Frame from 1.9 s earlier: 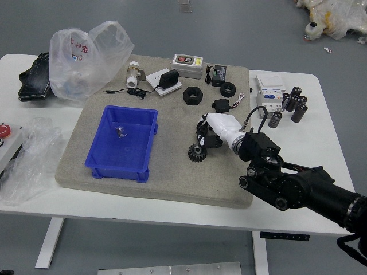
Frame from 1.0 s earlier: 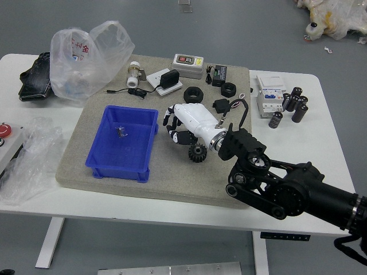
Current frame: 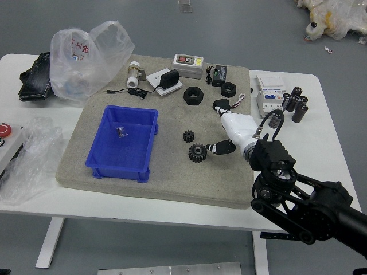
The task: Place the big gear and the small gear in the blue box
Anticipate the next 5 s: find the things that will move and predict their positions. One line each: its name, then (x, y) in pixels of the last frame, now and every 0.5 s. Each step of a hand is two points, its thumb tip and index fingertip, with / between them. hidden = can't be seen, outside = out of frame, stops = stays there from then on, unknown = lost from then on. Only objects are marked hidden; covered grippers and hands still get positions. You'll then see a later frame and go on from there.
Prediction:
big black gear: (197, 152) (197, 152) (196, 154) (186, 151) (179, 147) (177, 144) (177, 144) (177, 144) (176, 142) (183, 126) (188, 119)
right robot hand: (206, 147)/(216, 108) (197, 167)/(201, 128) (193, 169)/(197, 144) (181, 144)/(186, 133) (176, 127)/(181, 124) (181, 139)/(181, 112) (176, 156)/(178, 119) (175, 159)/(176, 125) (174, 152)/(178, 132) (180, 135)/(184, 117) (185, 128)/(190, 110)
human hand on the left: outside outside outside outside (104, 32)/(101, 36) (142, 34)/(142, 38) (134, 35)/(136, 40) (136, 36)/(140, 39) (138, 32)/(142, 36) stops
human hand on the right: outside outside (2, 49)/(1, 57) (129, 35)/(128, 40) (216, 32)/(216, 36) (224, 32)/(231, 34) (235, 41)/(240, 41) (245, 46)/(251, 47) (241, 46)/(246, 46) stops

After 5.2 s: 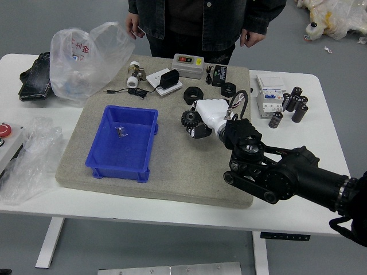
big black gear: (190, 119) (192, 120) (150, 119) (130, 126) (128, 145) (149, 156) stops
blue plastic box: (123, 143) (123, 143) (123, 143) (123, 143) (125, 144) (132, 145) stops
right robot hand: (188, 128)/(193, 110) (193, 129)/(191, 111) (154, 130)/(146, 109) (132, 132)/(124, 106) (124, 136)/(121, 97) (154, 121)/(154, 83) (180, 121)/(181, 92) (187, 130)/(186, 106) (196, 126)/(194, 118) (196, 125)/(192, 117) (193, 128)/(189, 100)
human hand on the left: (139, 32)/(143, 36) (138, 32)/(142, 36) (137, 31)/(141, 36) (137, 31)/(141, 35) (138, 31)/(142, 35) (141, 32)/(145, 36) (140, 32)/(144, 36) (136, 27)/(139, 31) (121, 20)/(123, 24) outside outside
human hand on the right: (241, 45)/(247, 46) (239, 46)/(244, 47) (237, 48)/(241, 49) (237, 48)/(241, 49) (238, 49)/(243, 49) (240, 50)/(245, 50) (242, 48)/(248, 48) (238, 48)/(243, 48) (195, 47)/(200, 48) (112, 32)/(113, 32) (37, 23)/(32, 19)

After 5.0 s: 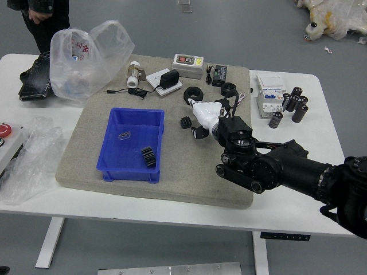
small black gear: (186, 123) (186, 123) (186, 125) (185, 118) (166, 111) (141, 130) (132, 143) (135, 146) (134, 144) (140, 144) (143, 141)
right robot hand: (193, 128)/(189, 100) (187, 137)/(181, 111) (187, 134)/(184, 117) (187, 126)/(183, 111) (169, 120)/(164, 104) (144, 138)/(137, 122) (137, 151)/(128, 135) (140, 155)/(131, 139) (140, 153)/(130, 137) (146, 154)/(136, 138) (149, 150)/(138, 135)
human hand on the right: (37, 23)/(32, 19) outside (52, 4)/(59, 5) (20, 19)/(28, 20) outside outside outside outside outside outside outside

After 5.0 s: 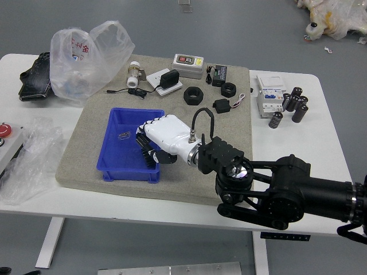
small black gear: (143, 141) (145, 146) (145, 150) stops
right robot hand: (149, 150)/(138, 135) (151, 154)/(141, 139) (151, 159)/(141, 144) (151, 160)/(141, 145) (152, 159)/(139, 142) (152, 158)/(136, 135) (153, 156)/(138, 133) (154, 155)/(139, 132) (158, 150)/(143, 126) (171, 128)/(161, 106) (198, 97)/(192, 74)

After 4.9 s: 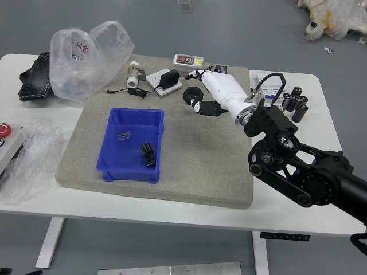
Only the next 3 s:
right robot hand: (192, 101)/(185, 78) (222, 84)/(220, 60) (230, 81)/(229, 65) (246, 74)/(246, 58) (259, 80)/(259, 63) (261, 75)/(261, 65) (274, 65)/(263, 55)
left robot hand: (42, 272)/(11, 270) (42, 272)/(13, 270) (41, 269)/(12, 268) (40, 266)/(10, 265) (37, 264)/(6, 263) (33, 267)/(3, 264) (36, 269)/(6, 264)

